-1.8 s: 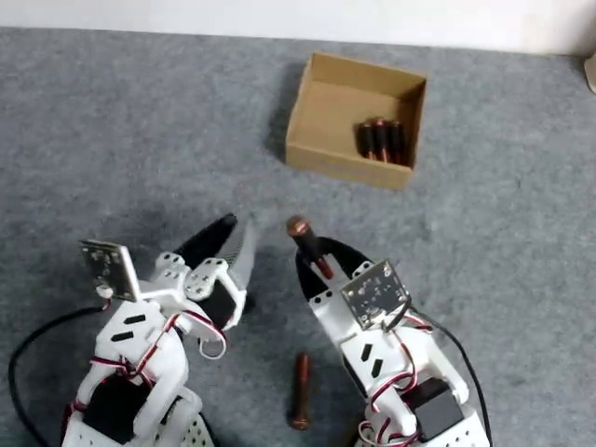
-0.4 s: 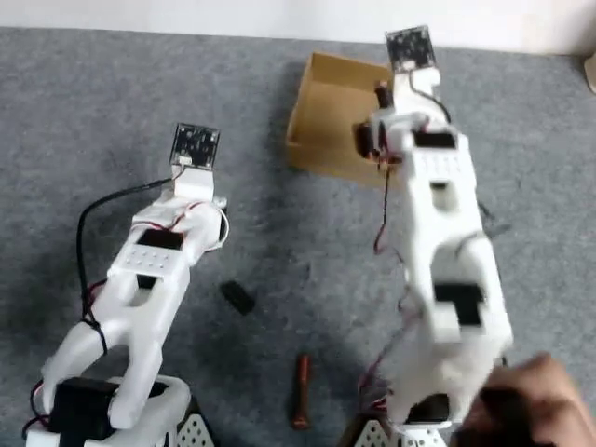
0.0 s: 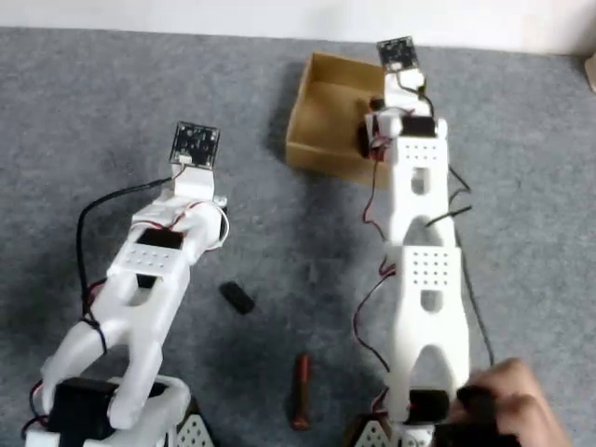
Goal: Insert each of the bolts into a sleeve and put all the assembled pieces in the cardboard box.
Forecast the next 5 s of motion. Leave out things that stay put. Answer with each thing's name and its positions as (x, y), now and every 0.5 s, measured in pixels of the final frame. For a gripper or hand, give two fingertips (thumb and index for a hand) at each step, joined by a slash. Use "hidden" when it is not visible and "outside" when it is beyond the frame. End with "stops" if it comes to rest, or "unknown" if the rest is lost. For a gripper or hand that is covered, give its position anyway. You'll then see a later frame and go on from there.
copper bolt in black sleeve: (382, 121) (384, 132) (387, 137) stops
copper bolt: (301, 392) (301, 392) (301, 392) (301, 392) (301, 392) (301, 392) (301, 392) (297, 390) (292, 386) (254, 347) (216, 308)
left gripper: (197, 210)/(212, 212) (197, 210)/(212, 212) (233, 216)/(253, 222) (276, 305)/(302, 313) (284, 340)/(314, 348) (286, 356)/(318, 366) (287, 368)/(316, 378) (287, 373)/(309, 380) (288, 375)/(301, 380) (252, 338)/(259, 346) (215, 300)/(218, 312)
right gripper: (374, 119)/(392, 115) (374, 129)/(395, 125) (388, 105)/(424, 105) (431, 89)/(490, 93) (457, 94)/(524, 100) (462, 100)/(530, 106) (463, 101)/(531, 107) (463, 101)/(531, 108) (464, 102)/(532, 109) (469, 103)/(537, 111) (475, 104)/(542, 113)
human hand: (453, 412)/(471, 379) (453, 415)/(494, 414) outside outside outside outside outside outside outside outside outside

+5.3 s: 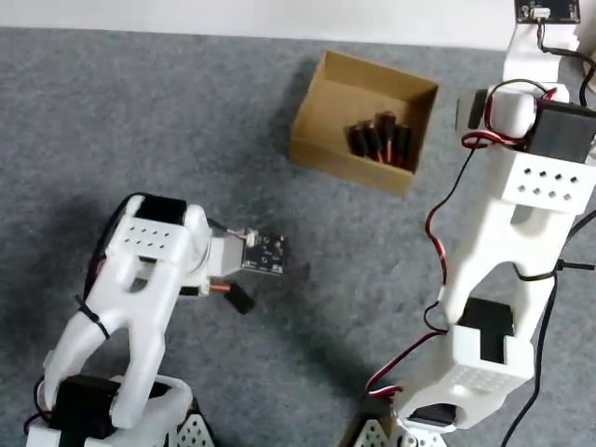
copper bolt: (193, 285) (197, 282) (201, 278) (206, 275) (206, 275) (200, 275) (210, 278) stops
left gripper: (194, 277)/(193, 291) (192, 274)/(193, 288) (191, 271)/(193, 284) (190, 268)/(194, 280) (190, 268)/(194, 280) (173, 272)/(183, 264) (151, 287)/(160, 263) (138, 293)/(144, 265) (136, 293)/(142, 265) (141, 292)/(148, 264) (153, 288)/(162, 261)
right gripper: (479, 104)/(546, 114) (484, 105)/(551, 115) (489, 106)/(556, 116) (494, 106)/(561, 117) (344, 160)/(398, 141) (246, 241)/(286, 211) (219, 285)/(254, 257) (221, 309)/(251, 283) (225, 309)/(248, 289) (236, 300)/(254, 285) (256, 285)/(273, 272)

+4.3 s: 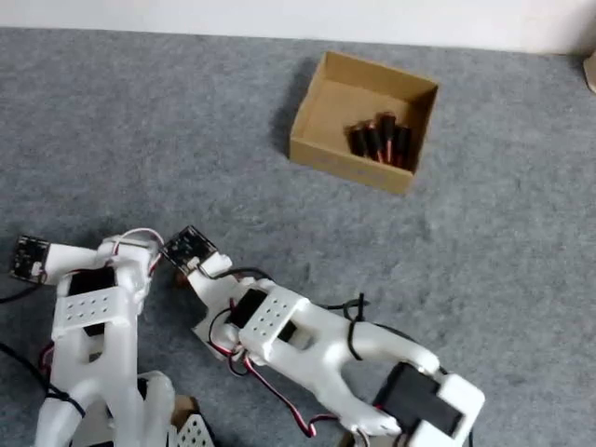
copper bolt: (210, 278) (210, 278) (209, 278) (209, 278) (209, 278) (209, 278) (206, 283) (191, 284) (175, 240) (171, 179) (171, 167)
left gripper: (136, 293)/(142, 265) (148, 289)/(157, 262) (160, 285)/(171, 259) (181, 280)/(197, 253) (208, 280)/(232, 248) (196, 289)/(219, 257) (193, 290)/(208, 269) (183, 288)/(193, 277) (168, 243)/(179, 237) (168, 181)/(184, 181) (170, 169)/(189, 167)
right gripper: (228, 306)/(246, 291) (248, 291)/(265, 278) (267, 276)/(285, 265) (284, 267)/(302, 257) (288, 276)/(305, 265) (288, 276)/(305, 265) (288, 276)/(305, 265) (288, 275)/(306, 265) (291, 270)/(308, 260) (288, 263)/(306, 251) (275, 261)/(294, 247)

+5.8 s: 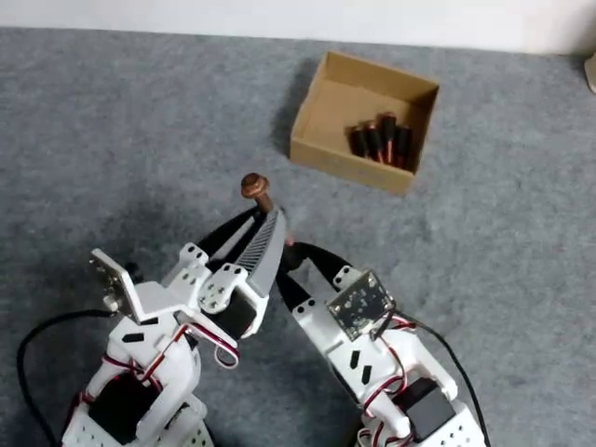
copper bolt: (266, 206) (264, 205) (262, 205) (259, 200) (265, 204) (274, 223) (282, 239) (293, 243) (303, 247) (339, 197) (380, 128)
black sleeve: (291, 254) (290, 252) (289, 250) (289, 251) (290, 252) (291, 257) (293, 260) (299, 255) (304, 250) (340, 200) (380, 127)
left gripper: (261, 207)/(280, 209) (259, 206)/(277, 207) (257, 205)/(274, 206) (252, 200)/(272, 201) (258, 204)/(278, 205) (267, 222)/(285, 223) (269, 232)/(292, 234) (240, 223)/(256, 226) (212, 215)/(220, 218) (209, 212)/(215, 215) (201, 218)/(210, 221)
right gripper: (278, 262)/(298, 244) (278, 261)/(298, 243) (278, 261)/(298, 242) (277, 261)/(298, 242) (278, 261)/(299, 242) (279, 265)/(299, 246) (282, 269)/(303, 250) (287, 262)/(308, 244) (292, 256)/(313, 239) (329, 208)/(350, 197) (372, 131)/(390, 124)

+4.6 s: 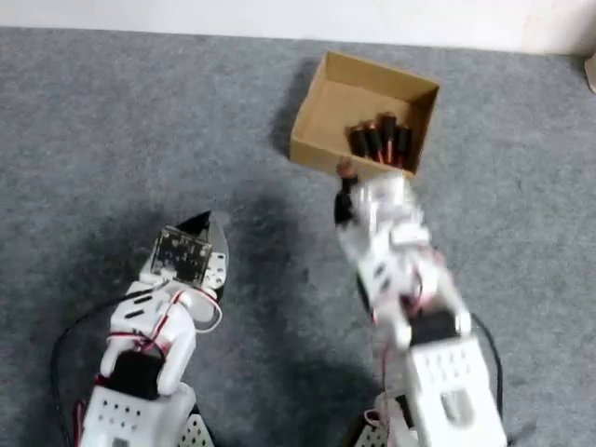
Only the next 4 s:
copper bolt: (347, 184) (388, 115) (385, 121) (382, 127) (379, 133) stops
black sleeve: (348, 188) (387, 112) (384, 116) (381, 120) (378, 124) stops
left gripper: (210, 211)/(216, 214) (198, 220)/(209, 223) (196, 223)/(206, 226) (195, 225)/(204, 229) (193, 228)/(201, 232) (193, 281)/(200, 285) (193, 282)/(200, 286) (191, 289)/(199, 292) (188, 307)/(195, 310)
right gripper: (338, 197)/(359, 186) (380, 115)/(398, 109) (398, 107)/(430, 104) (415, 99)/(463, 99) (433, 91)/(495, 94) (418, 168)/(503, 165) (412, 270)/(498, 271) (405, 311)/(480, 318) (410, 322)/(484, 330)

